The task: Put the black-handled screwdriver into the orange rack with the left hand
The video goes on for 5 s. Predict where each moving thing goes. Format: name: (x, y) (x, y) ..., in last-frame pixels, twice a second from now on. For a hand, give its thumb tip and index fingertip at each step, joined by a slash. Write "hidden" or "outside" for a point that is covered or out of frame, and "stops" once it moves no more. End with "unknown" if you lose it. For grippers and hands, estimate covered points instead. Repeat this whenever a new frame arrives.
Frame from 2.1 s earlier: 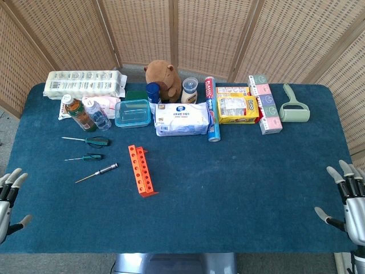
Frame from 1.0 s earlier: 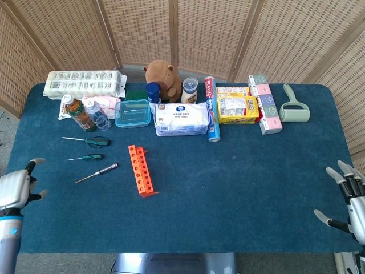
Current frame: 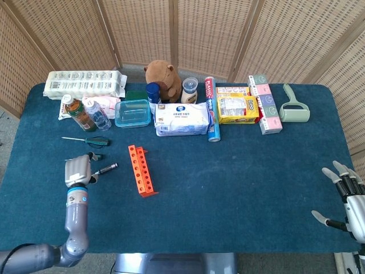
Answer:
left robot hand: (96, 176)/(96, 157) (104, 183)/(103, 156) (110, 186)/(108, 152) (115, 190)/(115, 158) (116, 191)/(117, 162) (115, 193)/(116, 166) (113, 194)/(116, 169) (109, 187)/(115, 165) (110, 183)/(116, 166) (111, 181)/(116, 170) (111, 180)/(115, 172)

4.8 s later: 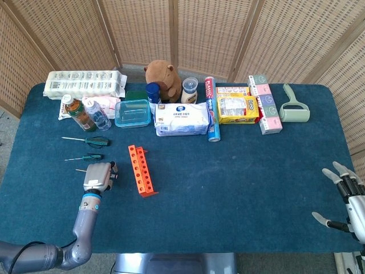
black-handled screwdriver: (99, 174) (99, 174) (99, 174) (100, 173) (101, 170) (98, 169) (99, 169) (102, 169) (100, 163) (103, 151) (109, 143)
left robot hand: (111, 180)/(116, 172) (111, 179)/(113, 172) (112, 178)/(114, 172) (114, 178)/(116, 172) (115, 178)/(116, 173) (112, 177)/(114, 172) (102, 173)/(106, 167) (95, 170)/(101, 164) (91, 163)/(99, 158) (93, 151)/(101, 145) (99, 143)/(107, 137)

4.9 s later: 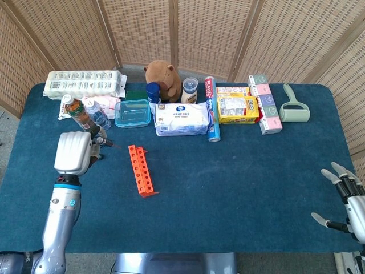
black-handled screwdriver: (108, 143) (114, 144) (116, 142) (121, 143) (122, 144) (123, 144) (124, 144) (125, 145) (126, 146) (128, 147) (130, 148)
left robot hand: (98, 143)/(106, 137) (104, 143)/(111, 137) (107, 141)/(114, 136) (112, 142)/(119, 136) (114, 142)/(121, 137) (115, 143)/(122, 137) (115, 142)/(122, 137) (117, 142)/(124, 137) (118, 144)/(124, 138) (120, 144)/(125, 138) (121, 144)/(126, 132)

